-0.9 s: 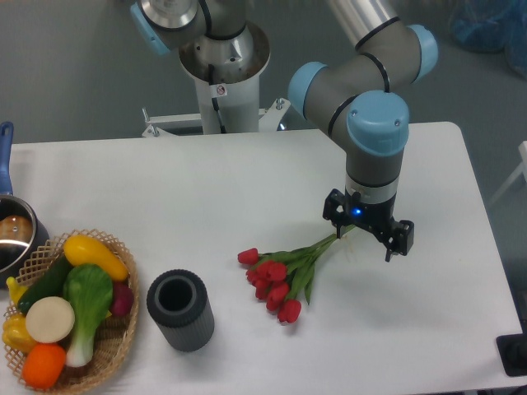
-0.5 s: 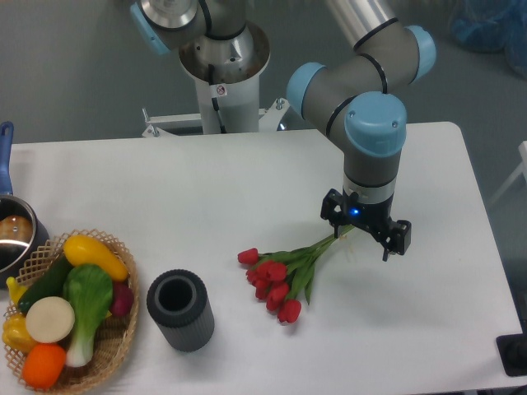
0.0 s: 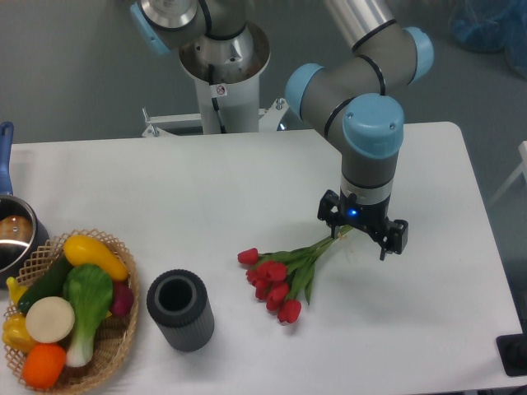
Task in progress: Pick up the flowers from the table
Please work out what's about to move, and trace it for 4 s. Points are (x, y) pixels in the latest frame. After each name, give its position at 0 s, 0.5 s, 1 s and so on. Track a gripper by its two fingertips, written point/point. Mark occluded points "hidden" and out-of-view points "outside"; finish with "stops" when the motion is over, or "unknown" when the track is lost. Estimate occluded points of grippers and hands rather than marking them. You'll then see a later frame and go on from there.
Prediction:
bunch of red tulips: (295, 266) (295, 266) (295, 266) (295, 266) (294, 266) (293, 265) (309, 262) (331, 257) (352, 253)
gripper: (382, 256)/(337, 235) (368, 257)/(325, 237) (332, 267)/(294, 243) (307, 274)/(272, 248) (305, 280)/(271, 254) (295, 276)/(278, 263) (290, 267)/(290, 267) (324, 259)/(324, 259) (352, 255)/(352, 255)

